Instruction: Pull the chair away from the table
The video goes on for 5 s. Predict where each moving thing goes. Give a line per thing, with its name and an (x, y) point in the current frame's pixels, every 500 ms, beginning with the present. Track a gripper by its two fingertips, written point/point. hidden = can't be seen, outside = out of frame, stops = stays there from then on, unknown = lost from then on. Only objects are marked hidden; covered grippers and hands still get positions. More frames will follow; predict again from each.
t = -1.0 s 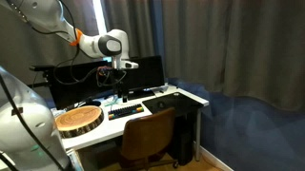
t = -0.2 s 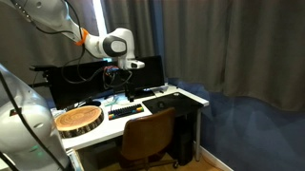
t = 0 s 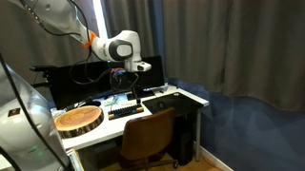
brown leather swivel chair: (147, 140) (147, 140) (147, 140) (147, 140) (147, 140) (148, 141) (154, 147) (164, 153) (167, 154) (172, 155) (183, 157)
gripper: (139, 102)/(135, 96) (149, 108)/(145, 101) (155, 113)/(149, 105) (159, 117)/(153, 109) (157, 122)/(154, 117) (159, 122)/(157, 119) (175, 130)/(171, 127) (190, 140)/(185, 137) (190, 140)/(185, 136) (204, 143)/(198, 140) (232, 157)/(222, 152)

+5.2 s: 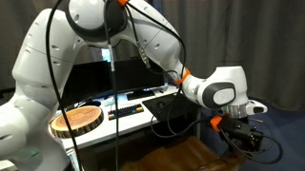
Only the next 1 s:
brown leather swivel chair: (190, 158) (203, 159) (205, 159)
gripper: (249, 158)/(232, 151) (256, 139)/(231, 132) (215, 131)/(198, 123)

